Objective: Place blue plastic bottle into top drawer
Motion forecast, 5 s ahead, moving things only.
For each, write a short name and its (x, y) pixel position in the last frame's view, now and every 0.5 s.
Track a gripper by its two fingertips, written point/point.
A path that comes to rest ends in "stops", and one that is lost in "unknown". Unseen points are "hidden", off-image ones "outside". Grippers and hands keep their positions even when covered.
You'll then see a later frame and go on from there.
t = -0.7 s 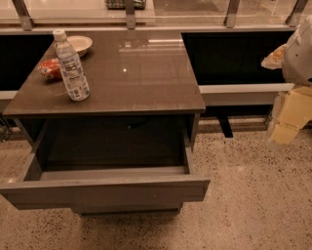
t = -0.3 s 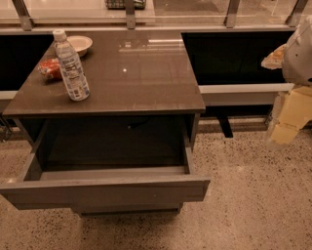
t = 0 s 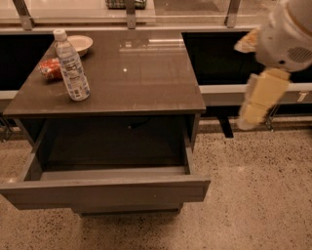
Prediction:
clear plastic water bottle: (71, 67) (71, 67) (71, 67) (71, 67) (71, 67) (71, 67) (71, 67) (70, 67) (69, 65) (70, 65) (83, 87)
robot gripper with yellow fingers: (243, 126)/(235, 47) (174, 87)/(170, 15) (133, 75)/(132, 10) (113, 76)/(113, 16) (97, 75)/(101, 15) (78, 74)/(88, 16) (65, 74)/(78, 23) (55, 71)/(69, 36) (52, 69)/(67, 40) (53, 71)/(67, 41) (65, 94)/(77, 62)

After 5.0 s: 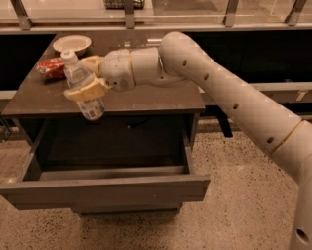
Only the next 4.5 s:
clear plastic water bottle: (83, 87) (97, 117) (104, 129) (111, 137) (124, 145) (135, 147) (143, 151) (144, 155) (143, 154) (142, 153)
robot gripper with yellow fingers: (65, 94)/(77, 62) (80, 124)/(91, 94) (88, 136)/(99, 107) (96, 144)/(109, 116) (111, 151)/(123, 124) (123, 154)/(135, 127) (131, 158)/(143, 131) (133, 162)/(144, 135) (131, 162)/(144, 134) (130, 161)/(144, 132)

